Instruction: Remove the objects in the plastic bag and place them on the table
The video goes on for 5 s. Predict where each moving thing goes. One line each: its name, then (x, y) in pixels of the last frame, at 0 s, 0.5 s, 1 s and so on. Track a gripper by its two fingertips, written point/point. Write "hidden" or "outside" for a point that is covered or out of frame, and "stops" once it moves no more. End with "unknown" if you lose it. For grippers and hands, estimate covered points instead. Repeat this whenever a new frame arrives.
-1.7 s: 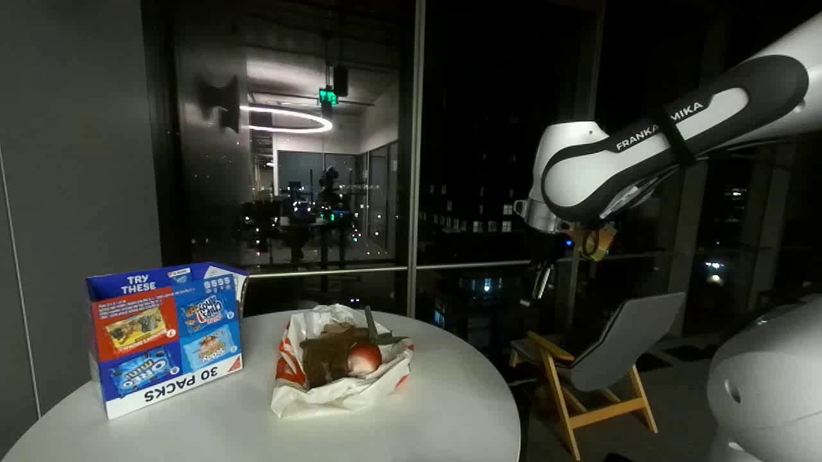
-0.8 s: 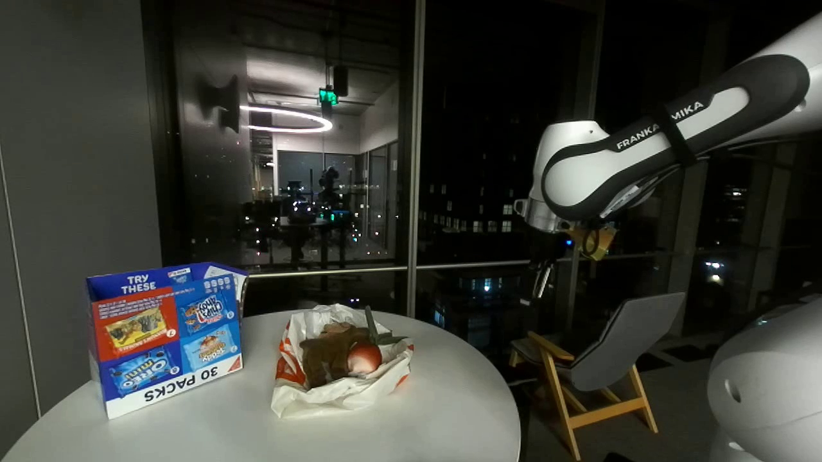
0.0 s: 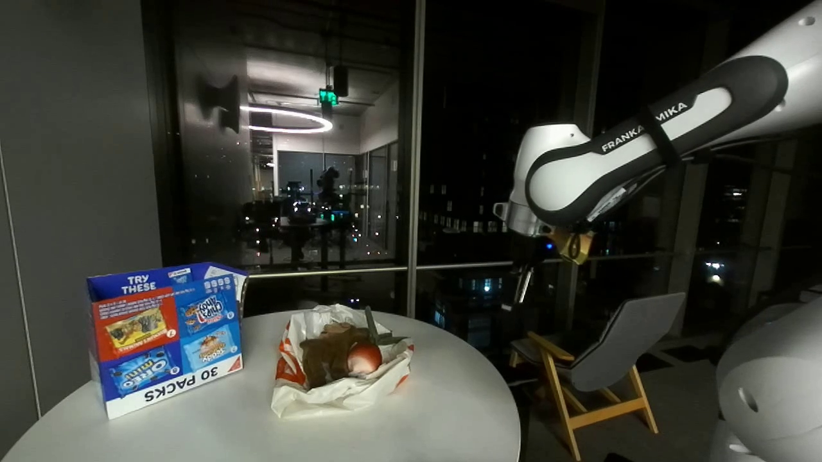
red plush radish with green leaves: (366, 353) (366, 353) (366, 353) (366, 353) (368, 355) (369, 356) (370, 357) (364, 358) (344, 358) (323, 358) (306, 399)
gripper: (518, 297)/(507, 317) (438, 308)/(429, 331) (379, 321)/(370, 345) (361, 326)/(349, 349) (378, 332)/(363, 352) (389, 342)/(372, 357) (385, 349)/(373, 369) (380, 361)/(374, 370) (372, 353)/(371, 356) (334, 339)/(333, 342) (306, 408)/(307, 412)

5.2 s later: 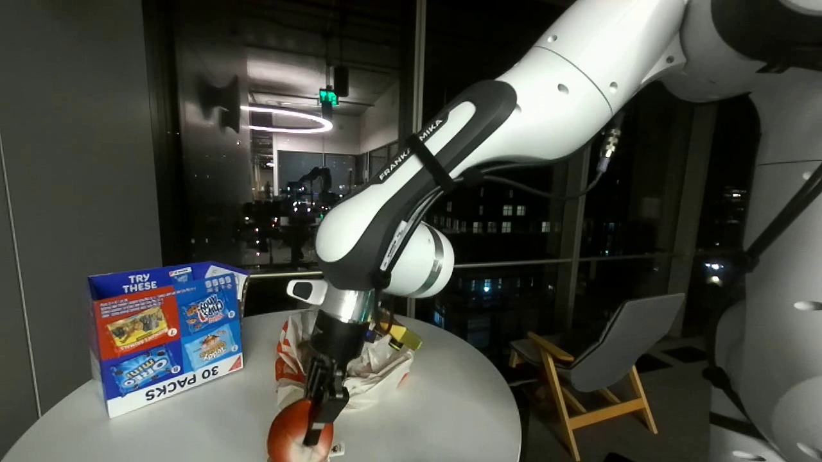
gripper: (308, 436)/(311, 442) (315, 435)/(329, 461) (315, 397)/(331, 431) (307, 390)/(317, 424) (292, 338)/(287, 369) (310, 312)/(292, 336) (326, 325)/(305, 347) (338, 330)/(316, 349) (341, 334)/(319, 347) (347, 335)/(331, 354) (335, 350)/(323, 367)

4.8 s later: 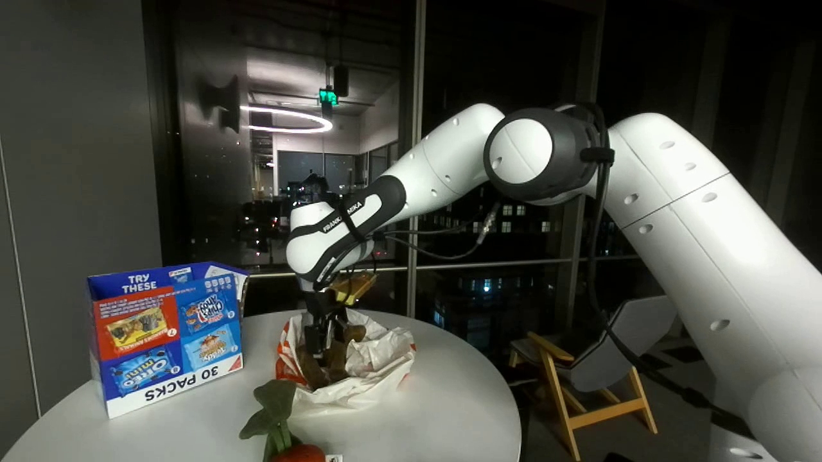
brown plush animal: (327, 357) (318, 359) (303, 350) (260, 334) (222, 378) (216, 436) stops
gripper: (341, 344)/(325, 365) (329, 352)/(322, 362) (319, 348)/(317, 350) (276, 306)/(274, 309) (217, 358)/(216, 361) (242, 442)/(243, 454) (243, 441)/(244, 458) (185, 375)/(173, 409) (207, 287)/(182, 310) (278, 258)/(253, 277) (334, 275)/(308, 293)

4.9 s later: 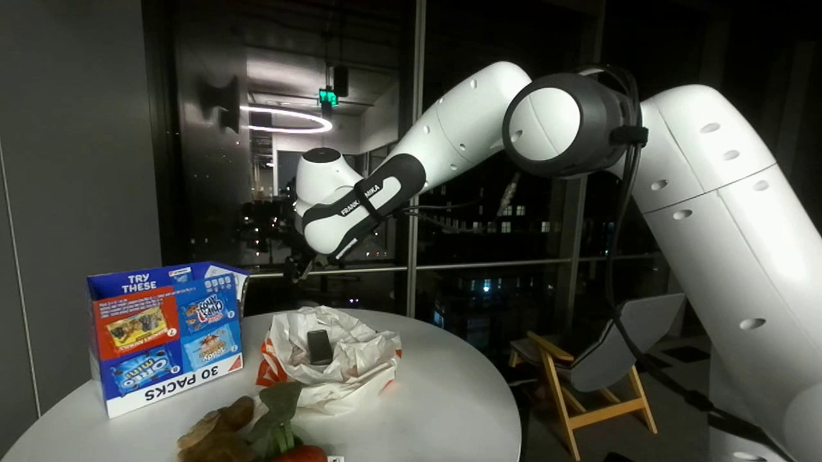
dark gray rectangular block: (319, 348) (319, 348) (319, 348) (319, 348) (320, 347) (321, 339) (319, 322) (319, 309) (344, 330) (375, 357) (406, 401)
gripper: (323, 266)/(297, 284) (340, 299)/(309, 313) (337, 303)/(305, 316) (337, 324)/(306, 338) (337, 334)/(308, 350) (330, 343)/(312, 353) (322, 325)/(303, 334) (321, 302)/(303, 312) (329, 322)/(315, 333) (377, 355)/(372, 367) (403, 401)/(405, 415)

